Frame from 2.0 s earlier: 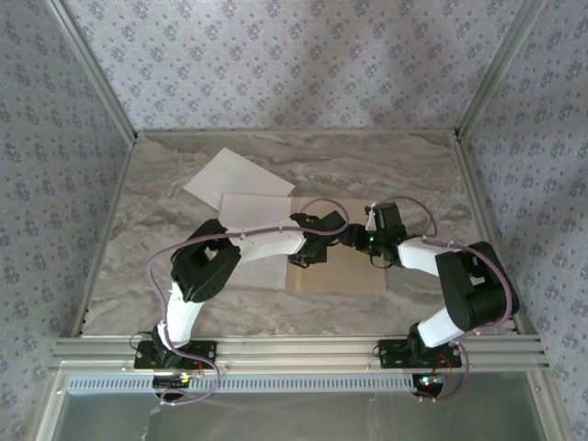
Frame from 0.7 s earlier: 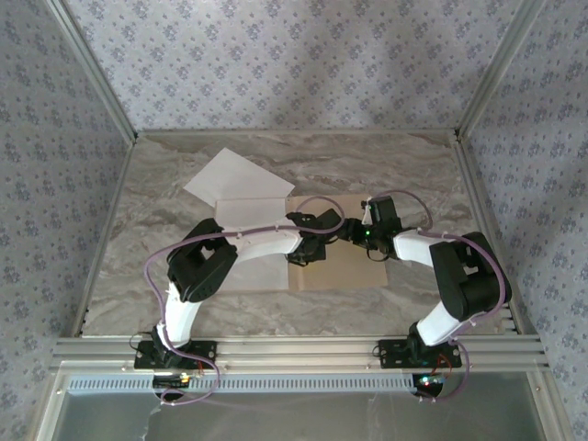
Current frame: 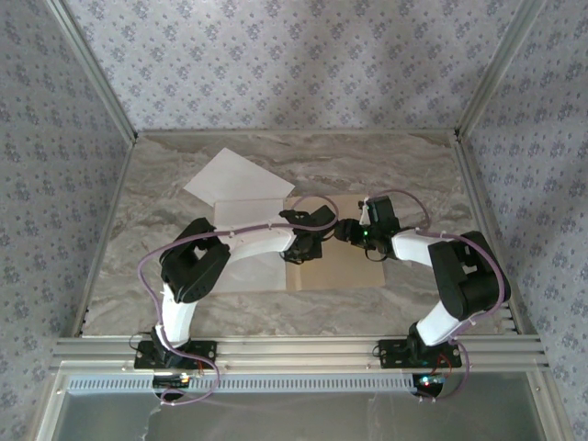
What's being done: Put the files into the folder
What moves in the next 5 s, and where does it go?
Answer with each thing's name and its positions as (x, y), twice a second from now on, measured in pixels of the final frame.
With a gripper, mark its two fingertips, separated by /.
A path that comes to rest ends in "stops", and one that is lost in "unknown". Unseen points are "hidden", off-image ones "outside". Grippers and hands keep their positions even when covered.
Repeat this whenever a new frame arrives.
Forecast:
tan folder with metal clip: (297, 243) (296, 243) (296, 243) (296, 243) (294, 243) (293, 243) (292, 243) (292, 243) (293, 243) (299, 242) (309, 241)
robot's left gripper: (303, 253)/(304, 253) (305, 255)/(305, 255) (305, 255)/(305, 255) (303, 249)/(303, 249) (295, 236)/(305, 235) (289, 235)/(295, 235) (288, 249)/(292, 249) (291, 223)/(294, 223) (291, 219)/(296, 219) (241, 206)/(253, 202) (232, 205)/(244, 199)
robot's right gripper: (336, 232)/(349, 236) (335, 231)/(349, 236) (335, 231)/(349, 235) (334, 231)/(349, 235) (333, 231)/(347, 236) (332, 232)/(346, 236) (331, 232)/(345, 236) (331, 232)/(345, 236) (331, 232)/(345, 236) (341, 230)/(355, 235) (357, 228)/(369, 235)

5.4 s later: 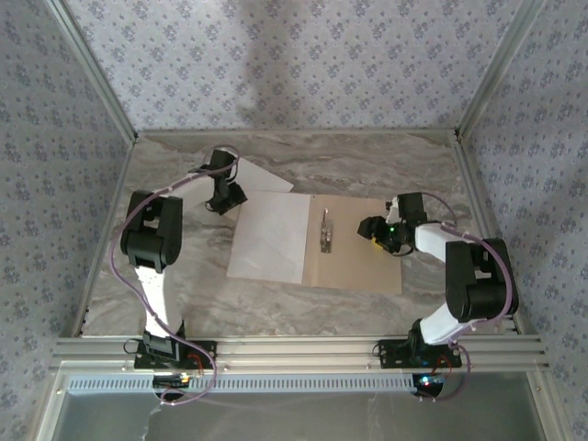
white paper sheet: (238, 187) (223, 193) (208, 199) (194, 207) (186, 220) (186, 220) (184, 222) (177, 229) stops
robot's left gripper: (228, 208)/(240, 202) (203, 218)/(214, 211) (197, 226)/(210, 220) (210, 250)/(222, 243) (176, 274)/(189, 268) (181, 253)/(195, 242) (201, 252)/(212, 242) (178, 266)/(193, 258) (144, 258)/(171, 237) (151, 262)/(172, 241) (157, 255)/(177, 234)
robot's right gripper: (359, 231)/(372, 240) (350, 236)/(365, 244) (337, 264)/(353, 268) (327, 262)/(343, 265) (298, 241)/(314, 242) (259, 227)/(275, 227) (248, 219)/(264, 219) (238, 219)/(254, 220) (217, 223)/(232, 224) (211, 227)/(227, 227) (208, 225)/(224, 226)

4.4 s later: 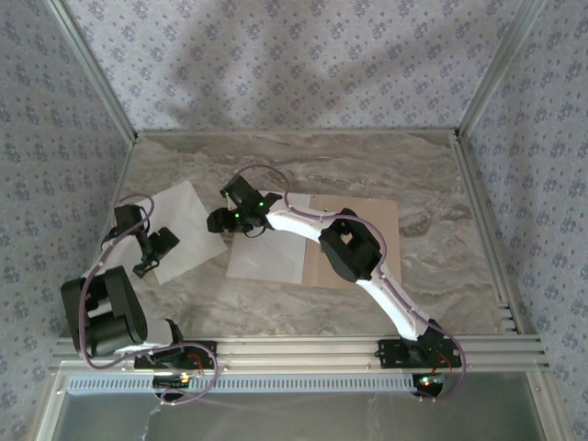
white paper sheet: (175, 230) (176, 229) (183, 223) (186, 220) (182, 225) stops
robot's left gripper: (148, 265)/(170, 244) (156, 257)/(176, 236) (163, 250)/(182, 230) (165, 248)/(183, 228) (157, 254)/(178, 233) (155, 258)/(177, 238) (156, 258)/(177, 238) (158, 256)/(179, 235) (159, 255)/(180, 234) (150, 261)/(174, 239) (153, 257)/(175, 236)
robot's right gripper: (211, 227)/(227, 227) (209, 225)/(224, 225) (207, 226)/(223, 227) (207, 226)/(223, 227) (206, 226)/(222, 227) (206, 227)/(222, 228) (206, 227)/(221, 228) (205, 227)/(220, 228) (200, 232)/(215, 233) (196, 238)/(212, 238) (197, 238)/(212, 238)

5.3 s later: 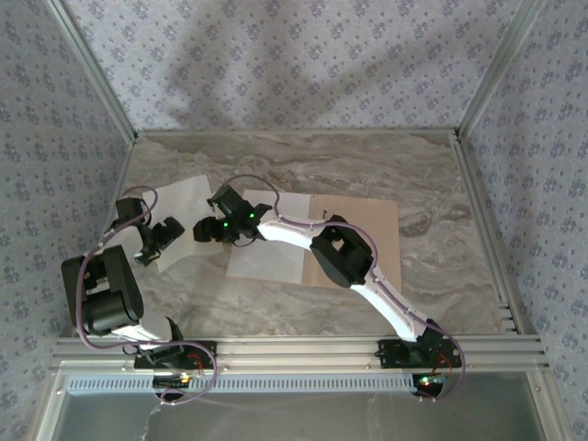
tan folder with metal clip: (316, 241) (317, 240) (324, 239) (334, 238) stops
white paper sheet: (182, 221) (191, 222) (200, 223) (201, 222) (201, 221) (204, 217) (205, 215) (205, 215) stops
robot's left gripper: (157, 253)/(178, 232) (163, 252)/(184, 231) (166, 252)/(186, 231) (168, 252)/(190, 232) (170, 252)/(191, 233) (178, 250)/(197, 230) (180, 250)/(199, 230) stops
robot's right gripper: (197, 238)/(212, 238) (203, 240)/(218, 240) (214, 240)/(229, 241) (223, 231)/(239, 233) (222, 231)/(238, 233) (222, 232)/(239, 233) (222, 231)/(238, 233) (219, 228)/(238, 232) (213, 229)/(233, 235) (211, 228)/(229, 234) (211, 227)/(223, 232)

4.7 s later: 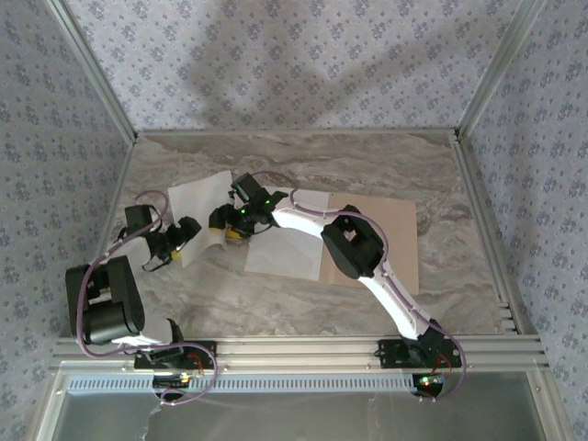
white paper sheet: (202, 214) (201, 209) (207, 208) (238, 180) (256, 163) (254, 161) (253, 159) (253, 162) (255, 166) (267, 181) (288, 190)
robot's left gripper: (182, 249)/(199, 230) (186, 248)/(202, 229) (182, 239)/(198, 218) (190, 221)/(201, 200) (221, 204)/(230, 189) (248, 184)/(254, 174) (249, 180)/(252, 175) (248, 180)/(248, 180) (247, 178)/(247, 178) (258, 174)/(258, 174) (284, 182)/(284, 182)
robot's right gripper: (211, 228)/(227, 234) (211, 226)/(220, 230) (222, 218)/(227, 220) (245, 190)/(249, 192) (267, 169)/(269, 171) (278, 175)/(281, 177) (287, 177)/(290, 179) (289, 182)/(294, 185) (314, 185)/(321, 193) (323, 192)/(323, 211) (325, 185)/(318, 207)

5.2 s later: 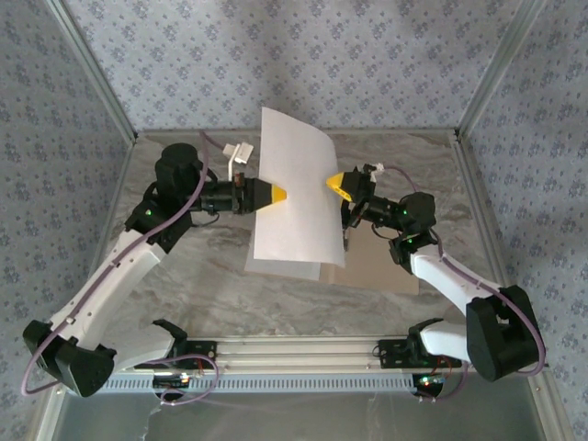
tan folder with metal clip: (334, 238) (334, 238) (334, 238) (334, 238) (334, 238) (334, 238) (334, 238) (334, 238) (329, 240) (324, 242) (289, 255)
white paper sheet: (299, 191) (292, 218) (291, 229) (289, 216) (288, 217) (288, 220) (303, 224) (366, 225) (360, 224) (355, 222) (318, 216)
robot's left gripper: (285, 195)/(285, 195) (270, 209)/(270, 209) (271, 220)/(271, 220) (265, 223)/(265, 223) (264, 223)/(264, 223) (264, 225)/(264, 225) (257, 229)/(268, 225) (267, 235)/(286, 227) (271, 252)/(290, 243) (257, 265)/(276, 254) (216, 282)/(235, 266)
robot's right gripper: (327, 182)/(318, 202) (327, 198)/(323, 208) (324, 204)/(322, 212) (323, 205)/(321, 211) (318, 215)/(318, 219) (316, 219)/(316, 220) (329, 223)/(329, 223) (360, 225)/(361, 225) (366, 227)/(367, 227) (356, 222)/(356, 222) (316, 215)/(316, 215)

